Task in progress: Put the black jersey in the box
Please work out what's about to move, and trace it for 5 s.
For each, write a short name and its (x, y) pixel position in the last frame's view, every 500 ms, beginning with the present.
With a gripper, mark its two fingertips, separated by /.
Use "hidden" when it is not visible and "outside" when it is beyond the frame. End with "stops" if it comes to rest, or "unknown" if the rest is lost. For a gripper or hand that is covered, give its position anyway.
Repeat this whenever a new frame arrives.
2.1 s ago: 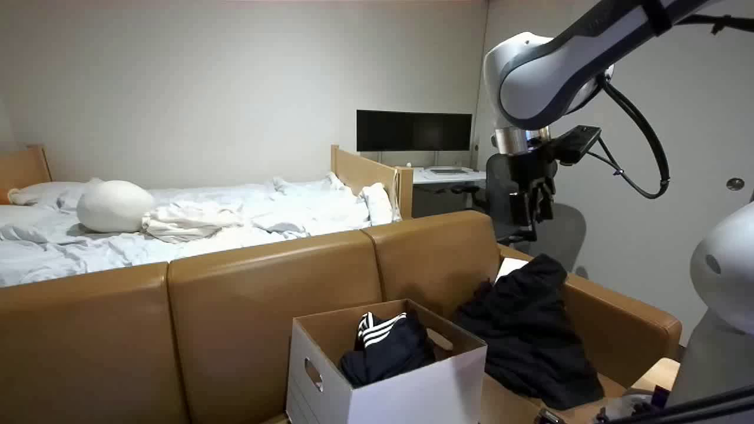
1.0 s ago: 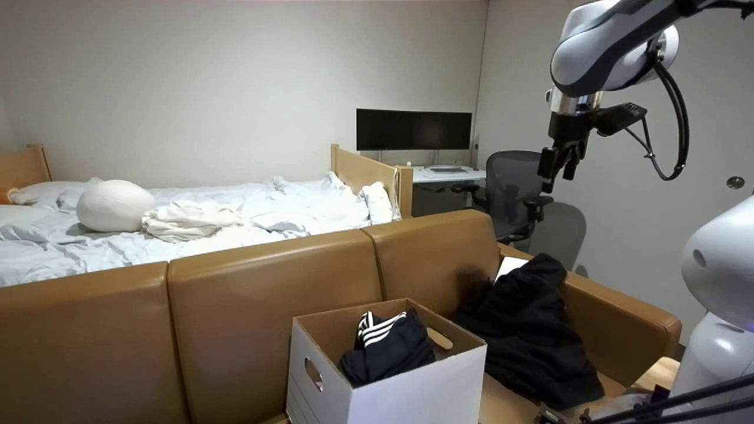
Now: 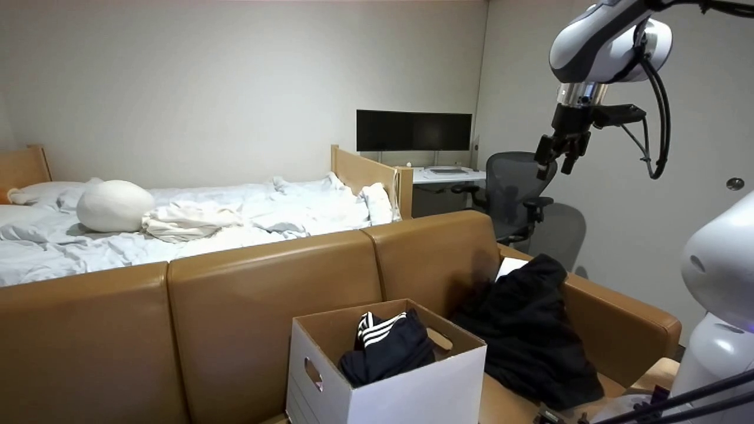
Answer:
gripper: (565, 174)/(542, 180) (524, 190)/(497, 191) (531, 207)/(503, 210) (529, 206)/(502, 208) (523, 221)/(495, 223) (521, 250)/(494, 253) (525, 270)/(499, 272) (521, 295)/(495, 296) (505, 298)/(488, 297) (487, 303)/(483, 302) (485, 292)/(482, 291)

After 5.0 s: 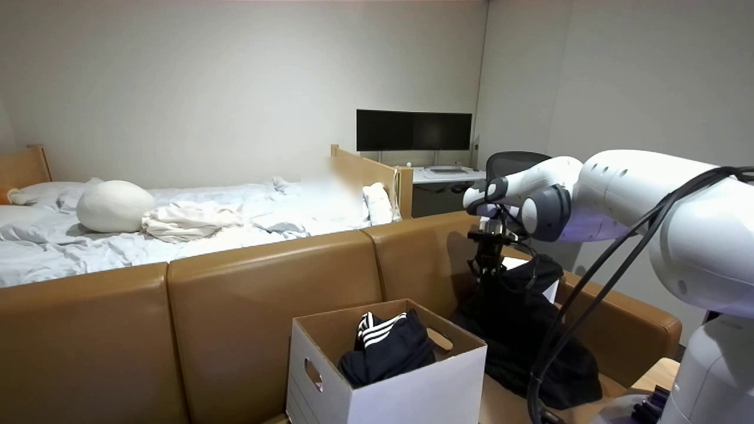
black jersey: (525, 333) (521, 323) (518, 300) (517, 269) (520, 245) (513, 222) (496, 186) (477, 150) (474, 163) (458, 116) (425, 90)
gripper: (485, 292)/(482, 291) (502, 257)/(499, 257) (517, 210)/(514, 210) (524, 169)/(521, 169) (538, 149)/(534, 149) (528, 124)/(524, 125) (510, 81)/(506, 81) (492, 31)/(488, 31) (484, 41)/(481, 41) outside outside

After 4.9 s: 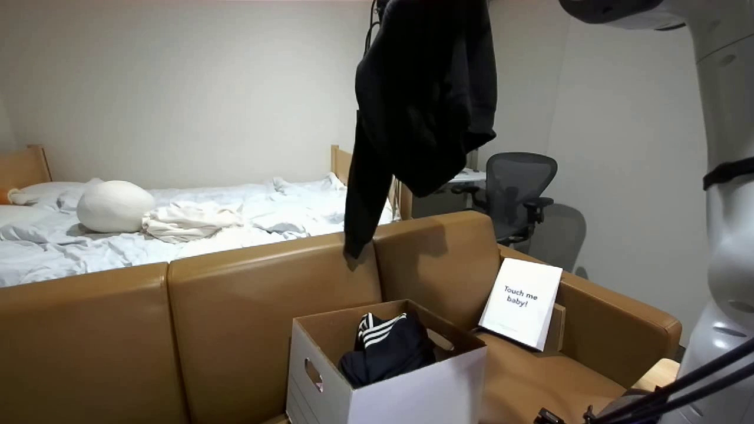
black jersey: (422, 88) (444, 106) (444, 137) (426, 167) (407, 210) (410, 239) (408, 263) (406, 283) (406, 293) (404, 308) (401, 323)
gripper: outside outside outside (433, 11)/(429, 12) (422, 85)/(419, 84) (432, 124)/(429, 124) (420, 155)/(417, 154) (404, 191)/(402, 190) (408, 204)/(407, 202) (396, 233)/(395, 232) (381, 278)/(380, 276)

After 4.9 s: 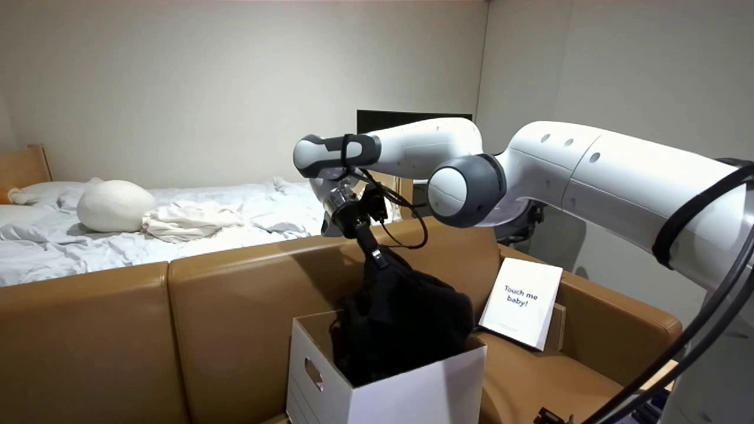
black jersey: (402, 323) (401, 326) (399, 329) (390, 330) stops
gripper: (386, 269)/(386, 267) (378, 285)/(377, 284) (361, 296)/(361, 296) (342, 307)/(341, 308) (339, 302)/(338, 305) (340, 287)/(335, 295) (343, 224)/(331, 235) (362, 165)/(346, 173) (398, 137)/(381, 144) (442, 144)/(426, 147) (467, 152)/(453, 153)

